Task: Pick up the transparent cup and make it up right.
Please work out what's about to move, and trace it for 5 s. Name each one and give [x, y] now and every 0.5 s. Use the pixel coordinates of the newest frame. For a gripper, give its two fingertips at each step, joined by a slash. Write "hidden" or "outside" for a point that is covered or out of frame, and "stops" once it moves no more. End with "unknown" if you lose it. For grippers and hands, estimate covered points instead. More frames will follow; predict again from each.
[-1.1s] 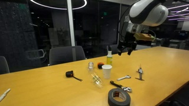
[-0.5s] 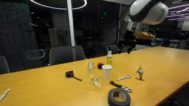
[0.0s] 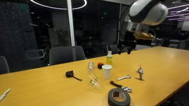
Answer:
transparent plastic cup: [94, 82] [94, 82] [94, 82] [95, 82] [95, 81] [96, 81] [97, 80] [98, 79] [99, 79] [101, 80] [104, 80]
gripper: [129, 54]/[120, 54] [123, 55]/[112, 53] [108, 55]/[97, 53] [101, 58]/[91, 58] [97, 63]/[87, 65] [98, 66]/[89, 70] [99, 66]/[90, 68] [101, 69]/[93, 72] [104, 70]/[96, 74] [104, 71]/[99, 74] [103, 73]/[102, 73]

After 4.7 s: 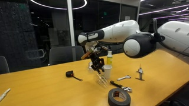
transparent plastic cup: [102, 80] [104, 80] [97, 70] [89, 59] [86, 60] [83, 61] [81, 62] [84, 65] [85, 66] stops
gripper: [104, 72]/[100, 74] [103, 73]/[102, 73] [98, 69]/[97, 69] [91, 55]/[91, 55] [85, 52]/[85, 51] [83, 55]/[83, 55] [84, 64]/[84, 64] [87, 64]/[86, 64] [89, 65]/[88, 64] stops

